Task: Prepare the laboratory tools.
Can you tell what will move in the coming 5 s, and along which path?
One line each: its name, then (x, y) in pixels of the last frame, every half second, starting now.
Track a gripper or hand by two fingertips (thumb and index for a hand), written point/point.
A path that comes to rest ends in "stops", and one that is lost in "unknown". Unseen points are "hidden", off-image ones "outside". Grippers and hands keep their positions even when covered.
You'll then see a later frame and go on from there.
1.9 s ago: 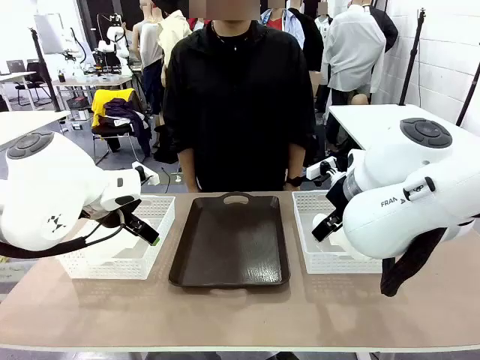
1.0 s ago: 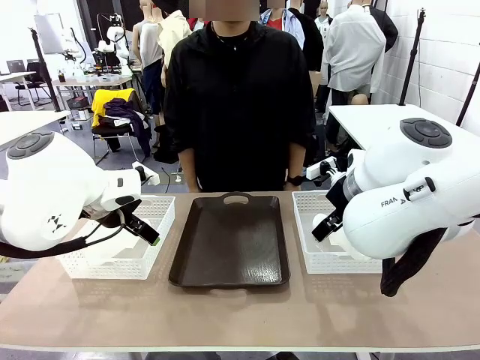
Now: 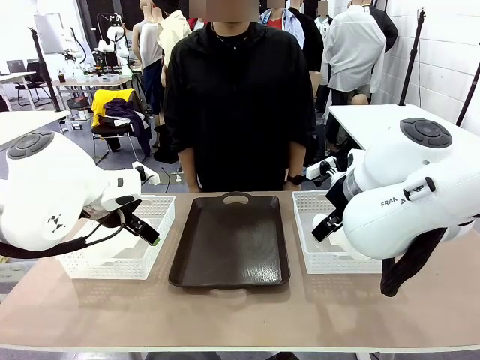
hand on the right: (284, 201)/(288, 211) (284, 201)/(288, 211) (284, 201)/(288, 211) (284, 201)/(288, 211) (284, 201)/(288, 211) (285, 201)/(288, 211) (287, 194)/(296, 205) (290, 178)/(313, 191) (288, 175)/(314, 186) (287, 176)/(313, 186) (285, 179)/(314, 187)
robot's left gripper: (156, 242)/(132, 227) (152, 215)/(128, 207) (111, 200)/(94, 205) (85, 184)/(76, 196) (55, 196)/(51, 211) (47, 193)/(43, 209) stops
robot's right gripper: (342, 222)/(317, 240) (351, 206)/(324, 221) (396, 187)/(369, 190) (416, 177)/(398, 169) (401, 192)/(389, 181) (398, 203)/(384, 189) (402, 203)/(387, 190) stops

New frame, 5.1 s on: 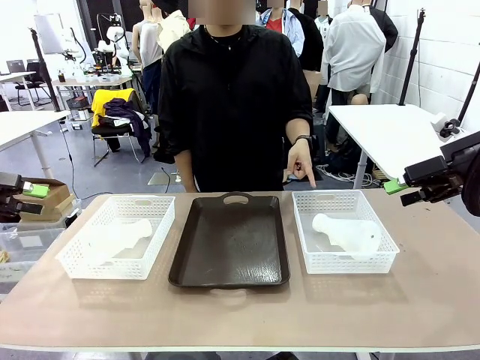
robot's right gripper: (402, 204)/(387, 191) (402, 204)/(386, 192) (392, 180)/(370, 183) (364, 182)/(346, 195) (340, 191)/(326, 208) (330, 203)/(317, 218) (330, 212)/(318, 227) (329, 214)/(317, 227) (331, 220)/(318, 233) (330, 221)/(317, 234) (327, 226)/(319, 235)

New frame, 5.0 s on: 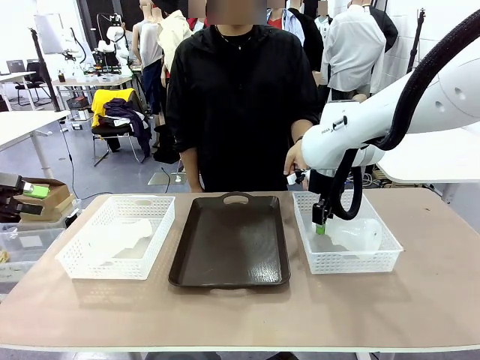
translucent conical flask with white cap: (350, 233) (350, 231) (350, 231) (350, 231) (350, 231) (350, 231) (350, 231) (354, 229) (346, 194) (303, 162) (257, 173)
hand on the left: (203, 202)/(199, 213) (204, 202)/(199, 213) (204, 202)/(199, 213) (203, 202)/(199, 213) (199, 202)/(195, 213) (192, 202)/(187, 213) (193, 202)/(188, 213) (197, 202)/(193, 213) stops
hand on the right: (286, 176)/(306, 189) (286, 176)/(305, 190) (286, 176)/(306, 190) (286, 176)/(306, 189) (258, 157)/(269, 167) (239, 176)/(245, 196) stops
robot's right gripper: (327, 226)/(319, 235) (326, 227)/(319, 234) (328, 229)/(320, 235) (327, 227)/(319, 234) (327, 227)/(319, 234) (327, 227)/(319, 234) (327, 227)/(319, 234) (331, 224)/(322, 231) (334, 185)/(323, 191) (280, 160)/(268, 168) (236, 172)/(224, 179)

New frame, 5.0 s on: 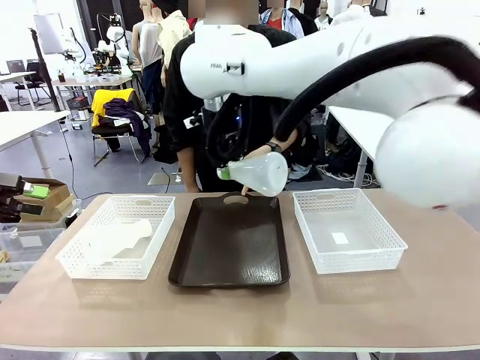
translucent conical flask with white cap: (257, 173) (245, 193) (246, 201) stops
hand on the right: (239, 174)/(243, 194) (241, 146)/(252, 136) (243, 156)/(251, 139) (243, 155)/(251, 139) (243, 154)/(251, 139) (249, 158)/(256, 148) (265, 170)/(271, 171) (254, 150)/(263, 153) (270, 169)/(278, 175) (279, 198)/(283, 209) (283, 200)/(288, 210)
robot's right gripper: (236, 172)/(224, 179) (227, 188)/(216, 195) (228, 197)/(217, 204) stops

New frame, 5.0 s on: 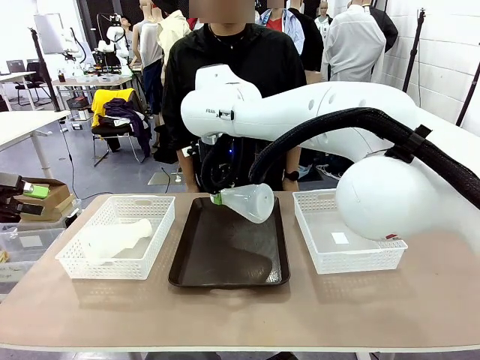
translucent conical flask with white cap: (245, 202) (228, 159) (219, 173) (221, 178) (224, 178) (222, 180) (219, 194) (221, 193) (220, 196) stops
robot's right gripper: (228, 197)/(217, 204) (210, 154)/(199, 161) (191, 144)/(182, 152) (200, 160)/(193, 167) (211, 159)/(204, 166) (208, 155)/(201, 163) (206, 168)/(199, 176) (210, 167)/(202, 175) (209, 169)/(202, 176) stops

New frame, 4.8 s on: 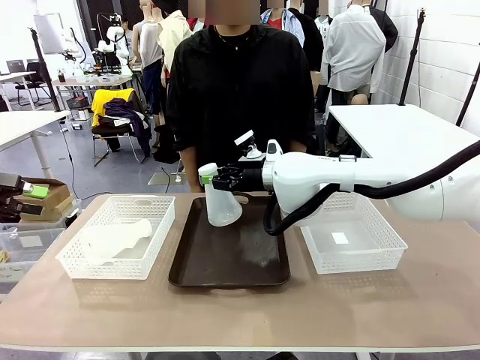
hand on the left: (204, 202)/(199, 213) (204, 202)/(199, 213) (204, 202)/(199, 213) (204, 202)/(199, 213) (205, 199)/(199, 210) (200, 192)/(187, 203) (188, 186)/(162, 199) (178, 182)/(142, 196) (178, 180)/(143, 194) (179, 179)/(143, 192) (180, 178)/(146, 191)
robot's left gripper: (48, 194)/(43, 210) (48, 194)/(43, 210) (48, 194)/(43, 210) (48, 194)/(43, 210) (48, 194)/(43, 210) (48, 194)/(43, 210) (48, 194)/(43, 210) (47, 194)/(43, 210) (47, 194)/(43, 210) (48, 194)/(43, 209) (84, 178)/(69, 166)
robot's right gripper: (210, 172)/(202, 178) (215, 172)/(202, 183) (222, 180)/(208, 192) (224, 175)/(210, 188) (225, 177)/(211, 190) (225, 177)/(211, 190) (229, 171)/(216, 186) (286, 142)/(269, 158) (338, 126)/(314, 138) (340, 130)/(317, 141) (340, 130)/(317, 141)

